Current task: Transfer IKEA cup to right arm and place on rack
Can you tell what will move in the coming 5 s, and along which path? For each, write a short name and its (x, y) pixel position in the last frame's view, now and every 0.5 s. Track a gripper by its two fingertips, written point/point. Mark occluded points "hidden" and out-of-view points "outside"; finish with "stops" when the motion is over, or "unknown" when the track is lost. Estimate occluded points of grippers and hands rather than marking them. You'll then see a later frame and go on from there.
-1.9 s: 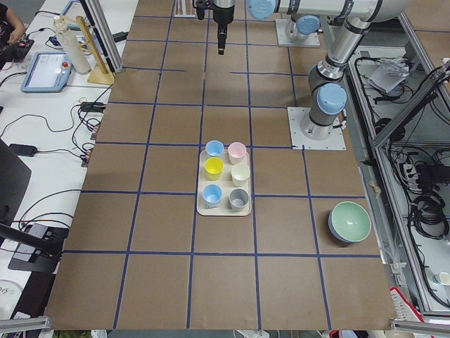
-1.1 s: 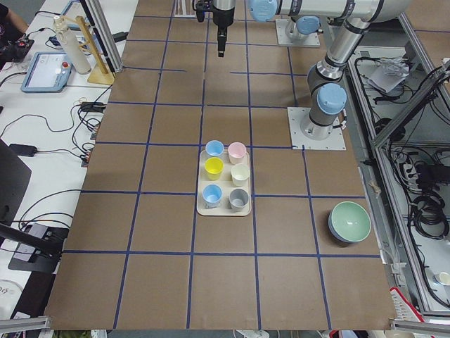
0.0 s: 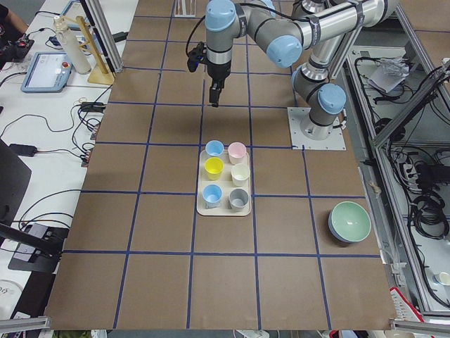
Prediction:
robot's left gripper: (215, 103)/(220, 86) (213, 145)/(221, 126) (217, 191)/(226, 171) (228, 208)/(235, 188) (232, 218)/(238, 197) (235, 221)/(241, 200) (235, 221)/(240, 201) (237, 214)/(238, 209) (238, 210)/(238, 210) (236, 200)/(236, 199) (230, 162)/(230, 161)

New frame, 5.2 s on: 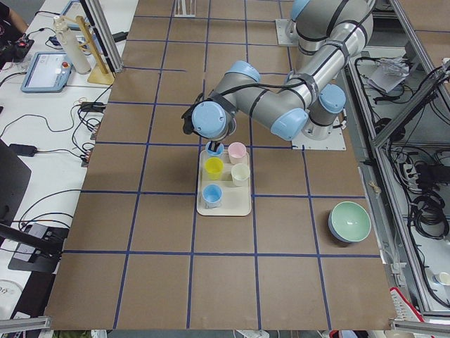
robot's left gripper: (223, 138)/(223, 137) (210, 93)/(210, 92) (205, 54)/(204, 53) (203, 20)/(203, 20) outside outside outside outside outside outside outside

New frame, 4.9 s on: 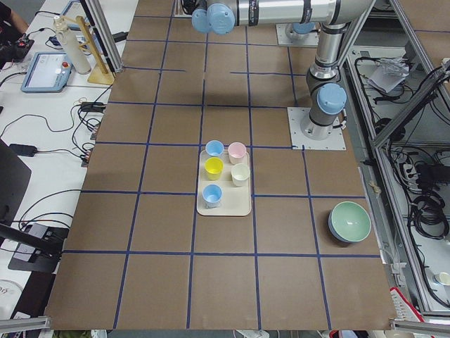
robot's left gripper: outside outside outside (201, 37)/(199, 16) (197, 52)/(197, 36) (204, 56)/(204, 42) stops

